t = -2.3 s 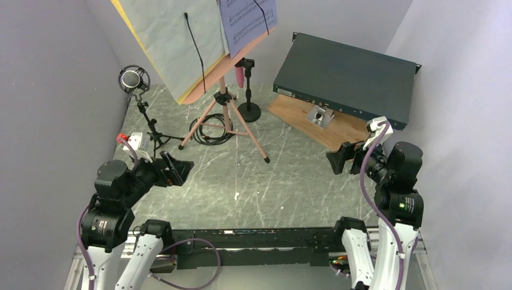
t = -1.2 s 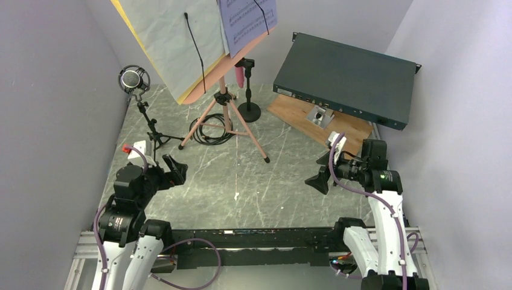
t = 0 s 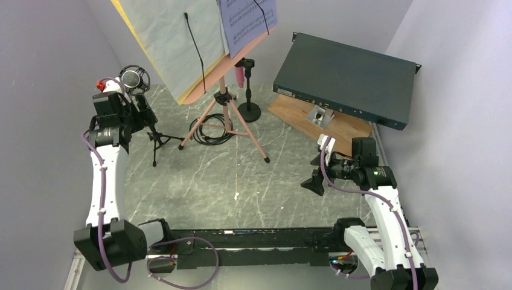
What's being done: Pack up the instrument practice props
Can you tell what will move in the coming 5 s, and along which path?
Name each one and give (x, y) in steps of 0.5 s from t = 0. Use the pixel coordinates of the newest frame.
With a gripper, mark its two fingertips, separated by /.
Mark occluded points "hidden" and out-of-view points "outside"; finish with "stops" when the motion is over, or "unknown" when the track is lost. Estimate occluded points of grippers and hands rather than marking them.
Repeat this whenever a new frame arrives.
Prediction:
black handheld microphone with silver grille: (134, 87) (134, 87) (133, 85) (128, 87) (155, 98) (191, 113) (231, 128) (274, 144) (285, 134) (284, 129) (282, 128)
small black tripod mic stand with shock mount: (146, 115) (146, 115) (146, 114) (143, 115) (162, 130) (189, 149) (219, 161) (252, 170) (264, 158) (266, 154) (266, 154)
robot's left gripper: (130, 123)/(154, 114) (140, 123)/(156, 120) (145, 114)/(152, 114) (146, 117)/(148, 117) (166, 130)/(167, 130) (195, 152)/(196, 153) (214, 160)/(215, 161) (254, 175)/(255, 176) (269, 159)/(270, 160) (267, 158)/(269, 161) (250, 154)/(264, 173)

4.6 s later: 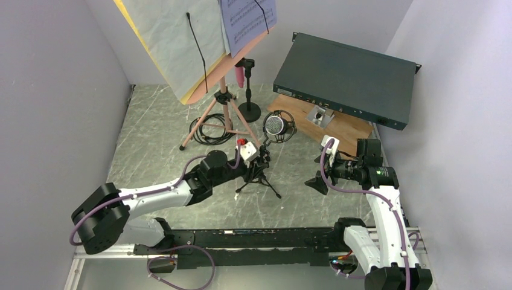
black handheld microphone with silver grille: (282, 128) (282, 128) (282, 128) (282, 128) (282, 128) (282, 128) (282, 131) (281, 131) (279, 129) (282, 130) (270, 127)
robot's left gripper: (264, 160)/(268, 165) (246, 154)/(260, 174) (244, 147)/(257, 171) (241, 151)/(254, 175) (245, 150)/(257, 173) (247, 151)/(258, 174) (257, 135)/(269, 159) (265, 119)/(280, 143) (268, 111)/(283, 132) (277, 122)/(282, 129) (267, 118)/(274, 127)
robot's right gripper: (305, 182)/(315, 161) (306, 182)/(315, 161) (307, 176)/(312, 151) (301, 147)/(307, 124) (289, 140)/(294, 118) (285, 138)/(287, 124) (287, 138)/(289, 127) (285, 142)/(286, 131) (284, 142)/(284, 131) (283, 141)/(283, 131) (286, 152)/(287, 127)

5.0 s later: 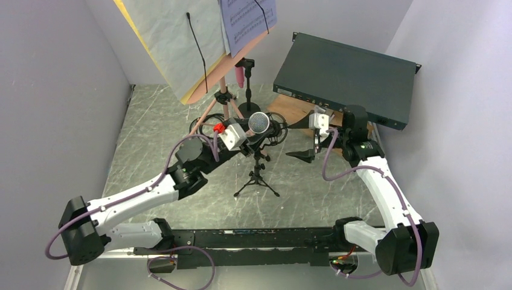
black handheld microphone with silver grille: (269, 127) (255, 130) (235, 127) (216, 141) (194, 154) (181, 155) (165, 145) (158, 129) (163, 122) (169, 120) (175, 124)
small black tripod mic stand with shock mount: (262, 154) (254, 161) stops
robot's left gripper: (266, 118)/(273, 127) (253, 121)/(260, 131) (235, 117)/(242, 128) (218, 130)/(225, 140) (200, 146)/(208, 152) (183, 147)/(192, 148) (154, 139)/(162, 137) (152, 119)/(159, 117) (151, 117)/(169, 114) (154, 122)/(173, 116) (168, 136)/(185, 127)
robot's right gripper: (286, 153)/(288, 127) (290, 159)/(292, 133) (291, 162)/(293, 136) (292, 163)/(295, 137) (293, 164)/(296, 138) (294, 164)/(296, 138) (294, 165)/(296, 140) (294, 168)/(296, 142) stops

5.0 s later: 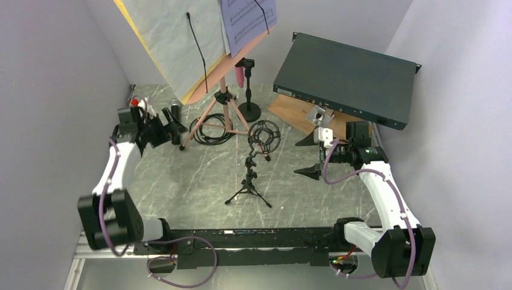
small black tripod mic stand with shock mount: (254, 163) (254, 163) (254, 163) (254, 163) (257, 163) (262, 164) (266, 165) (276, 156) (280, 154) stops
robot's left gripper: (170, 138)/(186, 129) (187, 152)/(199, 150) (224, 166)/(235, 176) (241, 168)/(254, 185) (249, 162)/(260, 177) (256, 169)/(257, 170) (267, 171)/(267, 172) (285, 162)/(286, 163) (279, 157)/(280, 159) (271, 152)/(277, 168) (259, 153)/(270, 171)
robot's right gripper: (294, 171)/(295, 145) (297, 172)/(299, 146) (299, 180)/(302, 155) (300, 189)/(303, 164) (300, 189)/(303, 164) (300, 190)/(303, 165) (297, 190)/(299, 167) (294, 187)/(296, 165) (294, 186)/(296, 165) (293, 185)/(296, 164) (291, 181)/(294, 164)

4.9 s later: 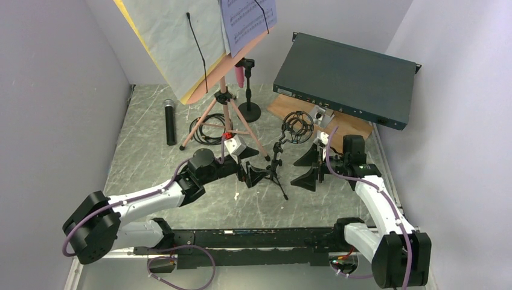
small black tripod mic stand with shock mount: (281, 153) (281, 153) (280, 152) (282, 153) (285, 156) (285, 156) (286, 164) (285, 161) (283, 157) (283, 155) (286, 163)
robot's left gripper: (259, 152)/(270, 171) (266, 151)/(277, 165) (280, 152)/(282, 154) (283, 153)/(283, 154) (287, 156)/(287, 157) (287, 156)/(287, 157) (287, 159)/(288, 159) (286, 158)/(286, 158) (285, 155)/(285, 155) (285, 154)/(285, 155) (287, 159)/(287, 159)
robot's right gripper: (291, 182)/(294, 164) (289, 175)/(293, 161) (288, 171)/(293, 160) (287, 168)/(291, 161) (286, 168)/(287, 165) (287, 169)/(287, 166) (291, 175)/(291, 170) (291, 180)/(292, 165) (288, 167)/(291, 161) (284, 169)/(284, 168) (290, 177)/(290, 174)

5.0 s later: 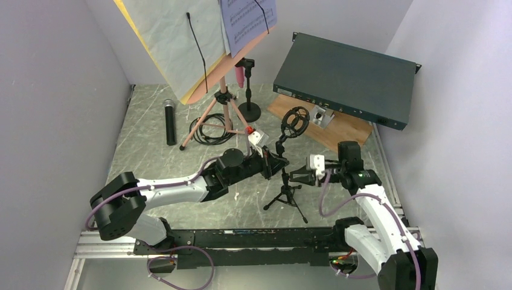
small black tripod mic stand with shock mount: (286, 163) (289, 165) (287, 168) (279, 173) (277, 170) (277, 169) (278, 169) (277, 170) (276, 171) (268, 172) (250, 173)
robot's left gripper: (287, 160)/(287, 160) (289, 161)/(289, 161) (291, 166)/(292, 167) (279, 176)/(288, 190) (276, 179)/(287, 190) (276, 176)/(289, 183) (264, 172)/(279, 169) (269, 171)/(278, 165) (281, 166)/(281, 165) (272, 170)/(273, 170) (250, 174)/(252, 175)
robot's right gripper: (291, 178)/(291, 175) (296, 195)/(294, 175) (301, 189)/(302, 167) stops

